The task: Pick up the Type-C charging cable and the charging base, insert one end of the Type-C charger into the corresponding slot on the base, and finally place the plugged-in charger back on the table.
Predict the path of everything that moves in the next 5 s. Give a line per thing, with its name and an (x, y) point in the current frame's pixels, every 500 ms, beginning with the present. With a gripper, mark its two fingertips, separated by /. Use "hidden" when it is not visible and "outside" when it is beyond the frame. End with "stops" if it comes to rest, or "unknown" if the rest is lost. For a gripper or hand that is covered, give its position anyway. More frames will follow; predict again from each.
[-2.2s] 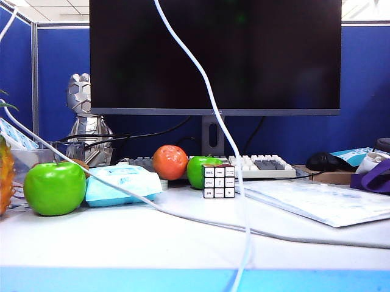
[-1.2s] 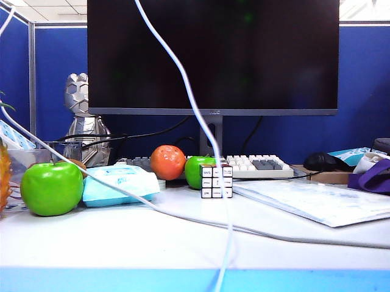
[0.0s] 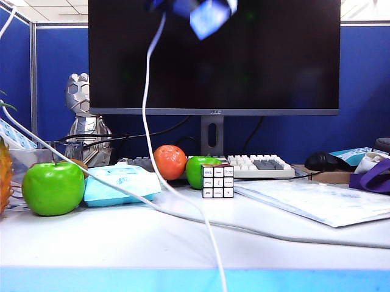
white charger plug: (211, 18) (211, 84) (236, 161) (238, 194) (234, 203) (221, 202) (211, 202) stops
white Type-C cable: (149, 146) (144, 163) (137, 170) (138, 170) (149, 155) (145, 132) (125, 132) (123, 149) (148, 170) stops
robot's left gripper: (220, 17)/(236, 4) (219, 86)/(235, 81) (236, 174)/(254, 172) (241, 197)/(260, 198) (237, 186)/(253, 187) (243, 99)/(248, 98) (201, 108)/(236, 108) (269, 86)/(310, 36) (317, 36)/outside outside outside

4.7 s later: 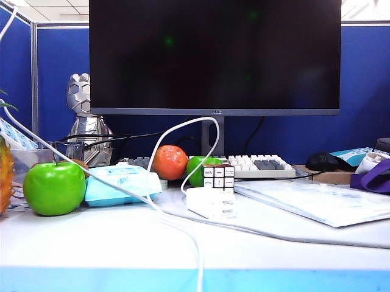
robot's left gripper: outside outside outside outside outside outside (57, 53)/(58, 52) (57, 53)/(59, 52) outside outside outside

